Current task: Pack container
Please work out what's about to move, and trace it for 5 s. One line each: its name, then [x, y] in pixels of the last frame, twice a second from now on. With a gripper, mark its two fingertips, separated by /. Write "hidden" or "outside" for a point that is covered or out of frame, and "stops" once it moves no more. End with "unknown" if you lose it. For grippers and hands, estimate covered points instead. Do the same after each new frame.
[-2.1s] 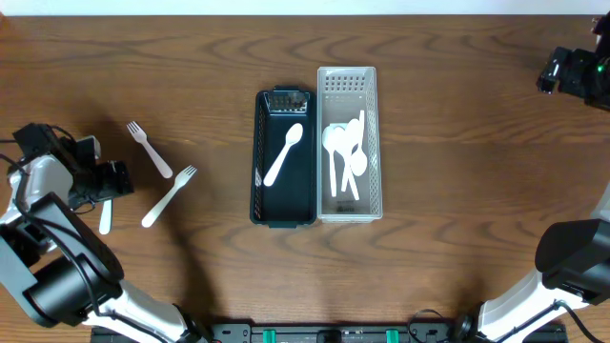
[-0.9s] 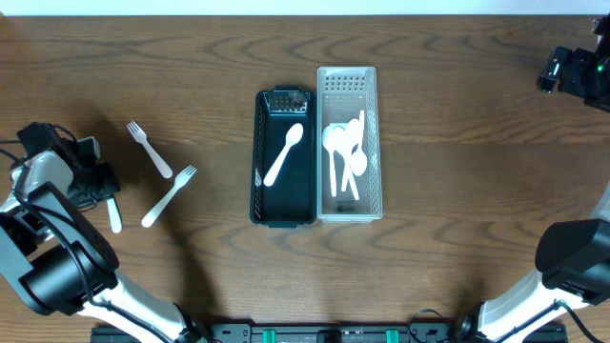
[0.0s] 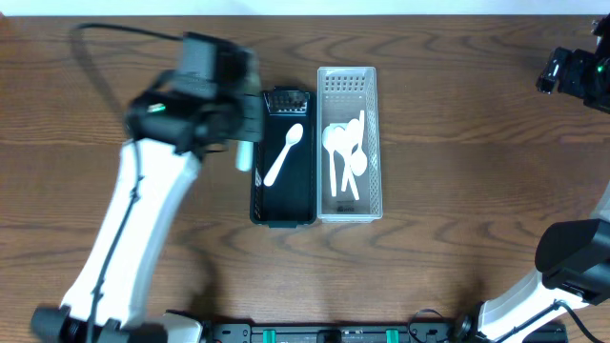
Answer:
light teal plastic fork: [248, 128] [284, 154] [287, 171] stops
white plastic fork: hidden [150, 150] [150, 150] [150, 150] [150, 150] [150, 150] [142, 154] [153, 150] [259, 110] [277, 121] [281, 139]
robot's left gripper: [252, 118]/[254, 118] [285, 151]/[287, 151] [270, 154]/[298, 160] [122, 86]/[182, 73] [91, 150]/[125, 117] [128, 169]/[159, 140] [142, 158]/[147, 153] [155, 144]/[158, 142] [258, 92]/[262, 93] [299, 145]/[303, 147] [290, 142]/[293, 143]

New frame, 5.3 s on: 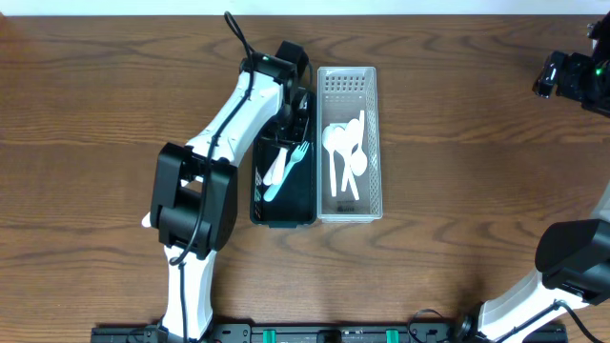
white plastic fork: [169, 196] [169, 196] [169, 196] [169, 196] [169, 196] [169, 196] [169, 196] [182, 171] [209, 161] [241, 171] [273, 182]
robot's left gripper: [283, 147]/[286, 148] [254, 126]/[287, 134] [102, 110]/[157, 111] [136, 174]/[177, 179] [157, 178]/[193, 189] [167, 176]/[191, 185] [178, 177]/[186, 180] [181, 170]/[190, 171] [245, 121]/[256, 120] [270, 147]/[279, 146] [268, 151]/[288, 149]

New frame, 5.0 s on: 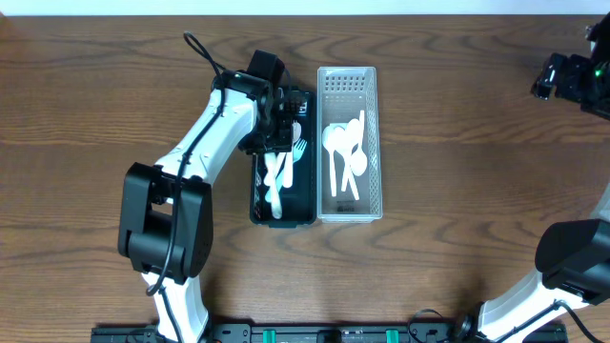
white plastic fork: [273, 182] [284, 185] stops
robot's left gripper: [268, 151]/[288, 149] [213, 69]/[265, 73] [148, 28]/[203, 31] [152, 83]/[208, 87] [163, 156]/[216, 159] [160, 171]/[213, 174] stops
robot's right gripper: [535, 88]/[587, 105] [478, 25]/[535, 24] outside [494, 30]/[554, 30] [475, 123]/[536, 122] [469, 155]/[530, 156] [467, 160]/[526, 160] [454, 184]/[509, 183] [443, 246]/[492, 241] [447, 192]/[505, 186] [436, 194]/[490, 187]

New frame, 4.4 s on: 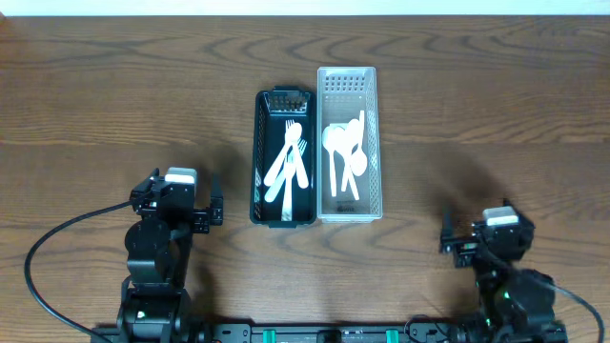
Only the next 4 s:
robot's left gripper: [160, 171]/[213, 175] [160, 172]/[213, 175] [160, 172]/[213, 175] [159, 173]/[212, 177] [169, 199]/[221, 205] [169, 192]/[220, 195] stops
robot's right gripper: [446, 202]/[503, 195] [436, 194]/[490, 187] stops

